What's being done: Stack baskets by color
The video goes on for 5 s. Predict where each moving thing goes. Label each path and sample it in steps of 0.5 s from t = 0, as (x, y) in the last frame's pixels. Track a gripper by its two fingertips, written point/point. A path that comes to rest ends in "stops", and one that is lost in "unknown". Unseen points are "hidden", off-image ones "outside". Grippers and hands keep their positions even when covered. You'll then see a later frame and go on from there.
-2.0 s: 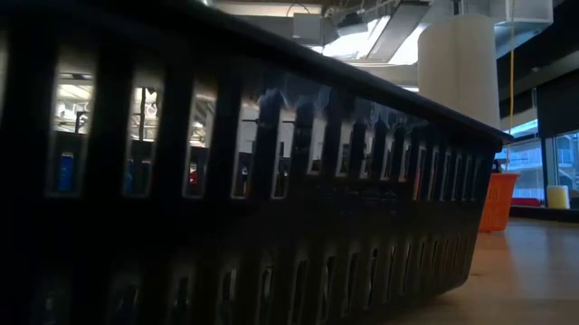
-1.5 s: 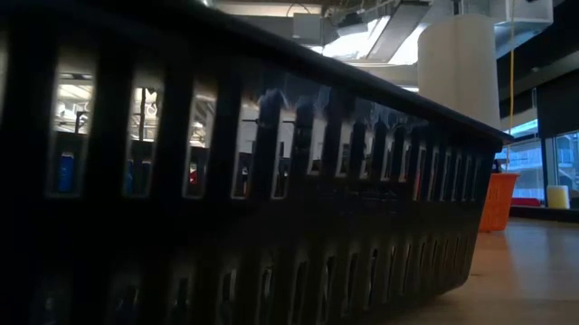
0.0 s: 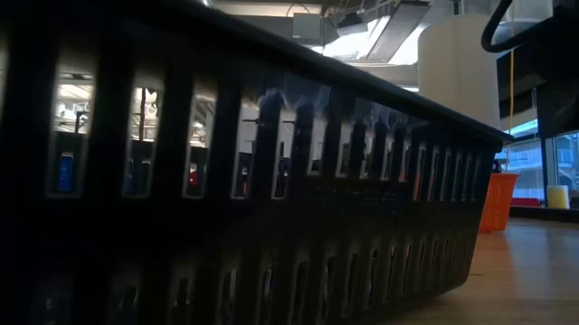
blue plastic basket: hidden hidden hidden (448, 38) (317, 26) (175, 30) (149, 72) (123, 114) (107, 137) (102, 169) (101, 172)
blue plastic basket: (77, 188) (77, 188) (77, 188) (77, 188) (77, 188) (77, 188) (77, 188) (77, 188) (86, 188) (94, 188) (95, 188)
robot's left gripper: (90, 18)/(84, 12) (90, 18)/(85, 12) (90, 18)/(85, 12) (89, 18)/(82, 12) (77, 17)/(69, 11) stops
robot's right gripper: outside outside outside (457, 77)/(457, 77) (288, 61)/(288, 61) (171, 36)/(171, 36) (118, 51)/(118, 51) (133, 87)/(133, 87) (139, 86)/(139, 88) (139, 74)/(140, 79) (203, 18)/(203, 18)

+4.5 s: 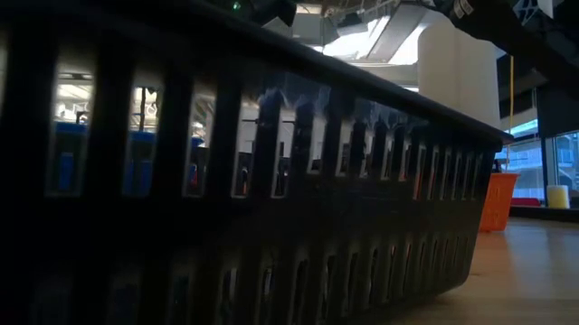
blue plastic basket: (101, 172) (101, 172) (101, 172) (101, 172) (90, 173) (80, 174) stops
blue plastic basket: (95, 188) (95, 188) (95, 188) (94, 188) (87, 188) (79, 188) stops
robot's right gripper: (140, 69)/(141, 74) (211, 19)/(211, 19) (308, 61)/(308, 62) (274, 138)/(274, 138) (242, 161)/(242, 161) (178, 141)/(178, 141) (175, 104)/(175, 104) (248, 69)/(247, 71) (271, 30)/(261, 50) (261, 67)/(243, 83) (293, 133)/(265, 147)

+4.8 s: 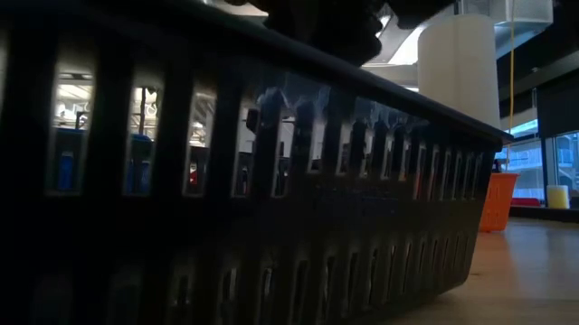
blue plastic basket: (77, 174) (77, 174) (77, 174) (71, 164) (71, 172) (77, 174) stops
black plastic basket: (235, 173) (235, 173) (213, 144) (157, 192) (141, 100) (181, 60) (233, 101) (240, 107) (236, 117) (233, 128) (239, 142)
robot's left gripper: (76, 18)/(67, 11) (76, 18)/(67, 11) (76, 18)/(67, 11) (76, 18)/(67, 11) (76, 18)/(67, 12) (77, 18)/(68, 12) (78, 16)/(69, 9) (86, 17)/(78, 11) stops
robot's right gripper: (284, 112)/(260, 128) (281, 144)/(256, 155) (269, 198)/(251, 199) (239, 184)/(239, 184) (239, 100)/(239, 100) (243, 61)/(243, 62) (271, 95)/(272, 95) (275, 101)/(275, 101) (276, 101)/(276, 101) (270, 118)/(271, 118) (276, 138)/(277, 138)

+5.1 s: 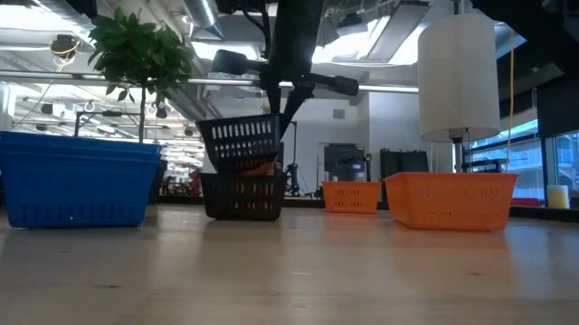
black plastic basket: (240, 144) (236, 142) (242, 141) (244, 144) (244, 154) (246, 162) stops
black plastic basket: (243, 197) (246, 196) (252, 197) stops
robot's left gripper: (89, 18)/(80, 13) (89, 18)/(80, 13) (90, 18)/(81, 13) (90, 18)/(81, 13) (90, 18)/(81, 13) (90, 18)/(81, 13) (95, 17)/(84, 15) (104, 25)/(97, 23) (105, 26)/(98, 23) (108, 25)/(101, 22) (108, 21)/(103, 18)
robot's right gripper: (278, 139)/(279, 139) (276, 137)/(276, 137) (285, 134)/(285, 134) (287, 131)/(287, 131) (282, 134)/(295, 136) (254, 127)/(258, 128) (264, 65)/(264, 65) (263, 77)/(262, 78) (247, 77)/(233, 75) (233, 96)/(216, 90) (238, 129)/(220, 123)

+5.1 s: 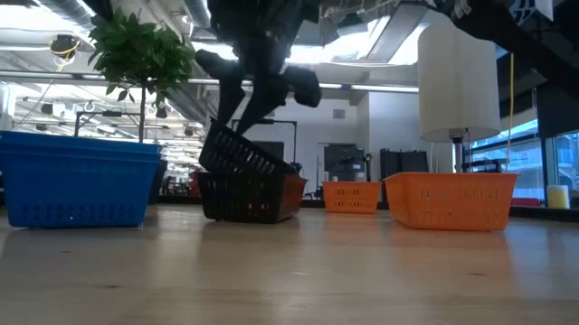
black plastic basket: (246, 162) (246, 165) (249, 152) (269, 135) (279, 123) (276, 112) (277, 106) (279, 99) (267, 142) (260, 169) (260, 172)
robot's right gripper: (238, 135)/(221, 129) (230, 149)/(223, 146) (232, 140)/(231, 140) (250, 114)/(249, 114) (256, 118)/(256, 118) (255, 108)/(255, 109) (269, 71)/(269, 71) (260, 93)/(260, 93) (250, 129)/(250, 129) (251, 133)/(247, 133) (251, 115)/(249, 116)

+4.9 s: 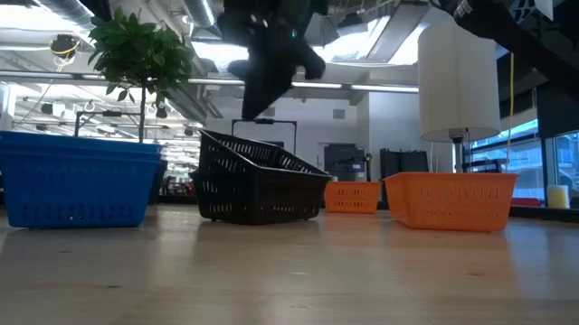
black plastic basket: (260, 172) (260, 172) (260, 172) (260, 172) (259, 179) (259, 187) stops
robot's left gripper: (105, 21)/(99, 18) (105, 21)/(99, 18) (105, 21)/(99, 18) (104, 21)/(98, 18) (103, 21)/(97, 18) (104, 21)/(97, 18) (35, 15)/(28, 4) outside outside outside outside
robot's right gripper: (249, 121)/(245, 121) (273, 123)/(273, 123) (289, 133)/(290, 136) (285, 135)/(288, 140) (285, 148)/(287, 152) (285, 157)/(286, 161) (289, 75)/(287, 81) outside outside outside outside

